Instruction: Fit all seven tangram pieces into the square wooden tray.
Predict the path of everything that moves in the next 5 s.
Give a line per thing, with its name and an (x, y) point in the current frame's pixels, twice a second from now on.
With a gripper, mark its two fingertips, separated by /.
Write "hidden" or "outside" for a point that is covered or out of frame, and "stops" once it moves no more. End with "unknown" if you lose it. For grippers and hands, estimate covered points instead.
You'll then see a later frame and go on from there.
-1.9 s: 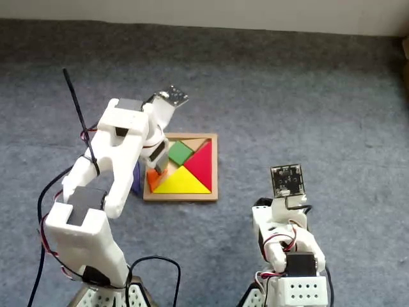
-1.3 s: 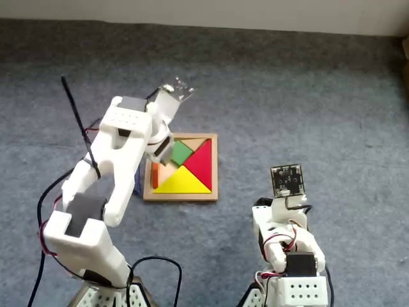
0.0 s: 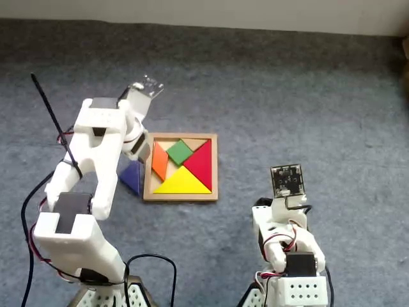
orange parallelogram: (160, 161) (160, 161) (159, 163) (158, 167) (158, 171) (160, 170) (159, 166) (155, 161) (160, 161) (160, 162) (160, 167)
left gripper: (144, 162)/(137, 157) (167, 162)/(160, 159) (159, 184)/(155, 180) (160, 171)/(154, 168) (162, 178)/(154, 173) (162, 181)/(153, 174) (159, 177)/(151, 169) (156, 169)/(148, 163) (160, 157)/(150, 153) (162, 161)/(152, 157) (160, 172)/(152, 167)

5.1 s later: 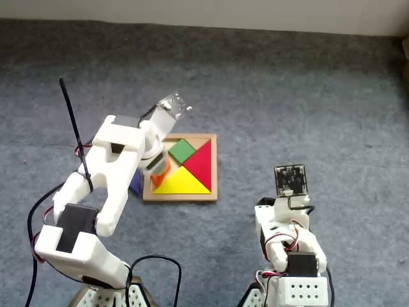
small blue triangle: hidden hidden hidden (135, 138) (135, 138) (135, 138) (134, 138) (132, 138) (129, 139) (125, 141) (123, 141)
left gripper: (159, 175)/(151, 169) (152, 189)/(144, 182) (145, 172)/(135, 166) (139, 158)/(125, 153) (138, 150)/(125, 145) (137, 143)/(124, 138) (138, 144)/(127, 137) (139, 147)/(130, 136) (131, 151)/(123, 137) (122, 154)/(115, 138) (120, 155)/(114, 138)

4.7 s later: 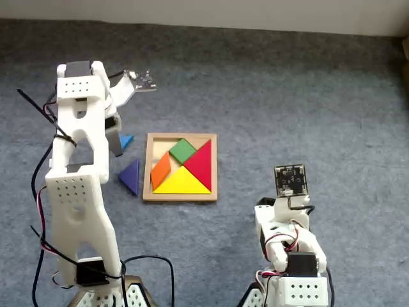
small blue triangle: (123, 141) (124, 141) (124, 140) (124, 139) hidden (171, 164) (170, 161) (169, 158) (171, 156) stops
left gripper: (119, 155)/(112, 138) (121, 154)/(115, 137) (123, 153)/(118, 136) (139, 155)/(135, 139) (176, 161)/(171, 147) (186, 170)/(176, 150) (175, 164)/(167, 151) (165, 159)/(160, 152) (161, 159)/(157, 153) stops

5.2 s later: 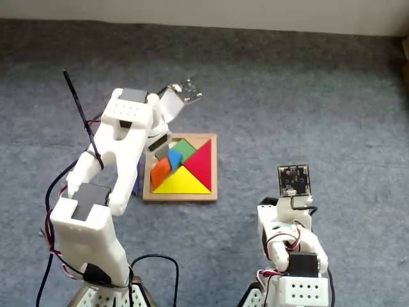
purple triangle: (131, 177) (131, 177) (131, 177) (131, 177) (131, 177) (131, 177) (131, 177) (130, 178) (130, 178) (132, 165) (148, 156)
left gripper: (161, 161)/(157, 155) (159, 171)/(155, 165) (157, 177)/(152, 171) (148, 178)/(143, 171) (139, 177)/(131, 171) (140, 175)/(123, 172) (142, 176)/(121, 174) (143, 179)/(121, 175) (143, 181)/(123, 176) (143, 169)/(127, 163) (155, 162)/(142, 153)

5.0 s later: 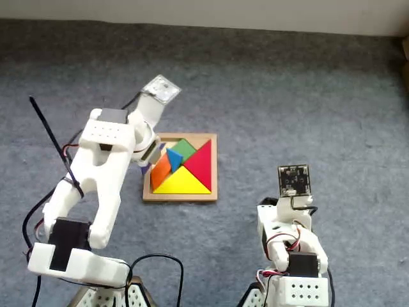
purple triangle: (148, 156) (146, 150) (140, 150) (143, 149) (152, 147) (160, 147) stops
left gripper: (155, 162)/(142, 153) (167, 153)/(148, 142) (151, 135)/(140, 130) (144, 143)/(136, 138) (147, 147)/(141, 142) (161, 146)/(155, 142) (165, 142)/(159, 138) (170, 143)/(164, 139) (175, 148)/(169, 144) (178, 157)/(171, 152) (181, 170)/(174, 165)

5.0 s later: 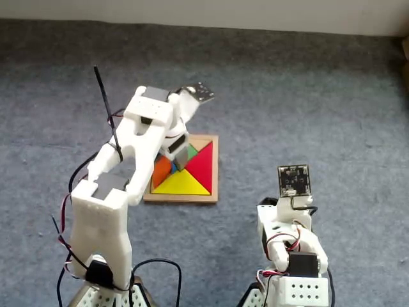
orange parallelogram: (162, 169) (162, 169) (161, 169) (161, 169) (161, 169) (161, 169) (161, 169) (160, 170) (160, 169) (159, 166) (158, 160)
left gripper: (181, 170)/(174, 165) (181, 159)/(175, 154) (182, 155)/(176, 151) (183, 155)/(176, 151) (183, 145)/(176, 141) (179, 167)/(173, 162) (172, 175)/(166, 170) (166, 174)/(160, 169) (166, 175)/(160, 170) (166, 174)/(160, 169) (164, 167)/(159, 162)

